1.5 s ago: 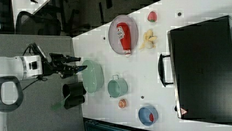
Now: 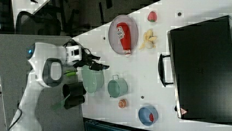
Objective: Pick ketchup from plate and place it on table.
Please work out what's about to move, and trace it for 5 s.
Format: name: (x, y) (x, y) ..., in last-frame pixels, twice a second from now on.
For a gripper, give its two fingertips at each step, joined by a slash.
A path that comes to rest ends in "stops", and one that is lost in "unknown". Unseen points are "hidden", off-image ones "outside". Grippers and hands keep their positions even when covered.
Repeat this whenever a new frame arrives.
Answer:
red ketchup bottle: (124, 38) (124, 38) (124, 38) (124, 37) (124, 36) (124, 34) (113, 37) (103, 40) (103, 51) (113, 61) (128, 69)
black robot gripper: (109, 67)/(100, 58) (117, 56)/(112, 53) (125, 47)/(121, 46) (131, 41)/(126, 40) (133, 38)/(127, 37) (131, 35)/(126, 35) (121, 39)/(116, 38) (112, 43)/(107, 42) (112, 54)/(107, 53) (120, 63)/(115, 62) (133, 72)/(128, 70)

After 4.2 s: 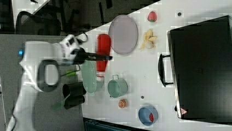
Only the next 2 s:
red ketchup bottle: (103, 55) (118, 63) (132, 72) (141, 77) (141, 77)
black robot gripper: (112, 58)/(107, 56) (124, 66)/(119, 64) (137, 74)/(132, 72) (128, 75)/(121, 70) (96, 68)/(86, 58)

